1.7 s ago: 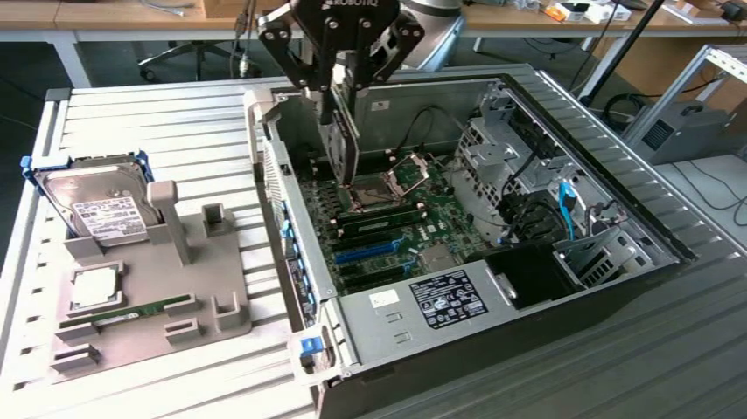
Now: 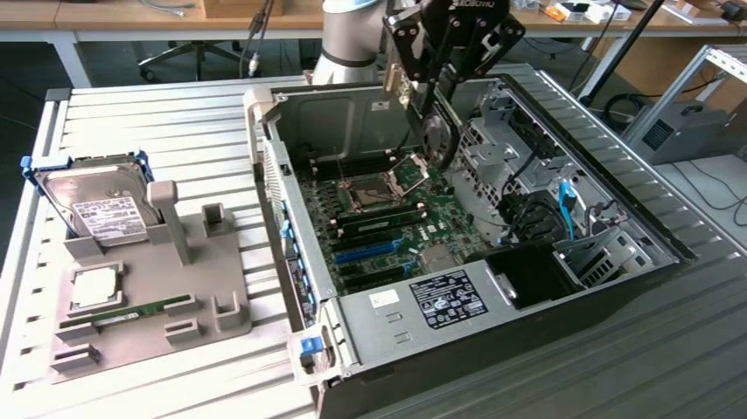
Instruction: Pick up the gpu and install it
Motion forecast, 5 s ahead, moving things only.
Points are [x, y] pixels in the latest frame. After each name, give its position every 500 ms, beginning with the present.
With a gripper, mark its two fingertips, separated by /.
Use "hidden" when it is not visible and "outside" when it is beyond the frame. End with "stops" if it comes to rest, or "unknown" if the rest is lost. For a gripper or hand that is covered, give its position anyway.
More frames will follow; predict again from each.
graphics card: [428, 119] [449, 115] [468, 111] [484, 108] [489, 107] [493, 106] [491, 111] [487, 116] [483, 126] [480, 132] [479, 133]
gripper: [442, 102]/[426, 103] [461, 100]/[446, 101] [483, 98]/[469, 99] [498, 96]/[484, 97] [501, 96]/[487, 97] [509, 95]/[495, 96] [506, 102]/[493, 103] [503, 109]/[489, 111] [497, 121]/[484, 122] stops

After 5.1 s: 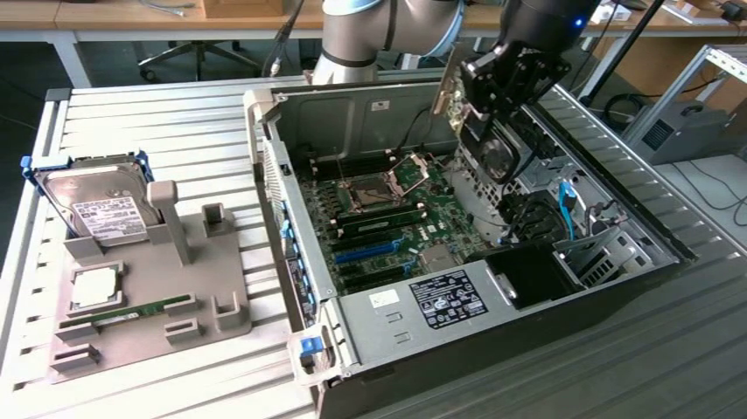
graphics card: [479, 133] [476, 133] [474, 133] [472, 133] [470, 133] [468, 134] [467, 134] [466, 136] [464, 137] stops

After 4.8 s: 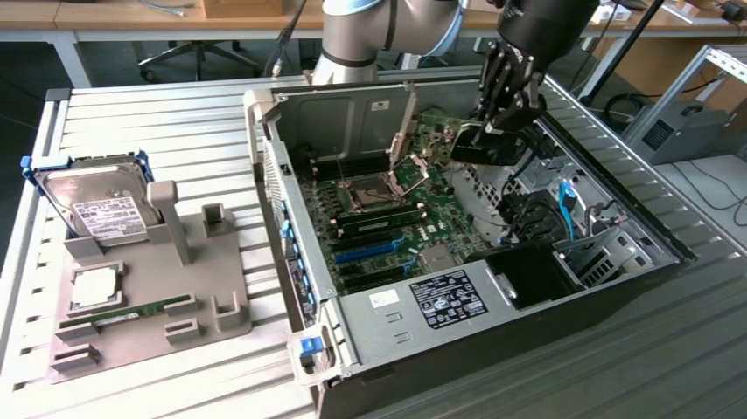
graphics card: [461, 141] [460, 144] [459, 146] [459, 149] [459, 150] [457, 151] [455, 151] [446, 156] [442, 158] [437, 163] [433, 169]
gripper: [481, 128]/[483, 138] [480, 129]/[484, 139] [479, 130]/[485, 140] [478, 130]/[486, 140] [478, 130]/[486, 140] [480, 130]/[487, 140] [475, 132]/[483, 142] [464, 137]/[471, 147] [459, 139]/[466, 150] [456, 145]/[462, 155] [452, 150]/[459, 161]

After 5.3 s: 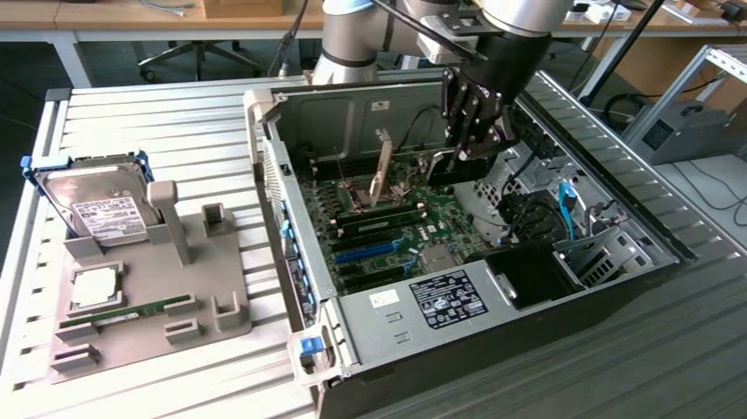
graphics card: [431, 172] [431, 172] [428, 173] [423, 174] [417, 175] [412, 177] [410, 181] [408, 185] [406, 188] [403, 193] [400, 195]
gripper: [450, 153]/[457, 164] [450, 154]/[456, 165] [448, 155]/[454, 165] [441, 156]/[448, 166] [432, 157]/[438, 168] [429, 158]/[435, 168] [428, 161]/[434, 172] [426, 167]/[431, 177] [423, 172]/[429, 183] [421, 178]/[426, 188] [420, 179]/[425, 189]

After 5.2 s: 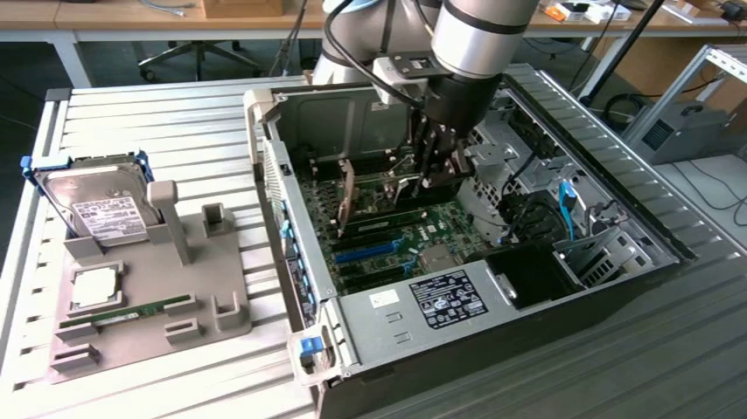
graphics card: [399, 196] [396, 198] [394, 200] [393, 204] [392, 208] [391, 211] [390, 213] [388, 215] stops
gripper: [416, 179]/[422, 190] [412, 180]/[417, 191] [414, 185]/[419, 196] [411, 189]/[417, 200] [409, 194]/[414, 204] [408, 196]/[413, 207] [406, 199]/[411, 210] [404, 202]/[408, 213] [400, 203]/[404, 213] stops

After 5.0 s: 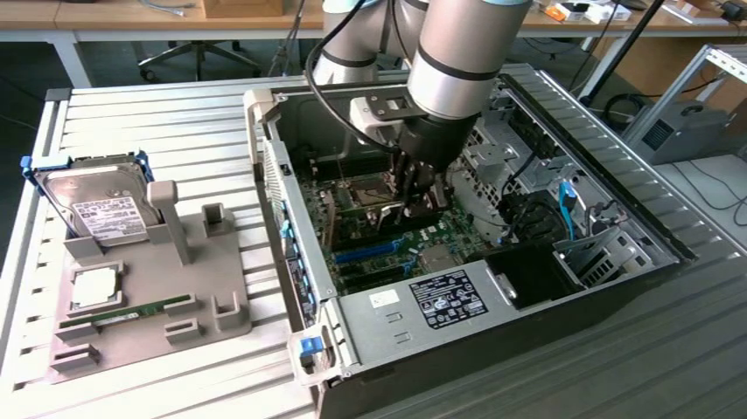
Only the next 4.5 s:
graphics card: [384, 219] [381, 220] [378, 221] [376, 223] [376, 223] [375, 224] stops
gripper: [400, 206]/[405, 217] [397, 207]/[402, 218] [393, 208]/[398, 219] [392, 211]/[397, 222] [392, 211]/[397, 222] [391, 211]/[396, 222] [389, 212]/[394, 223] stops

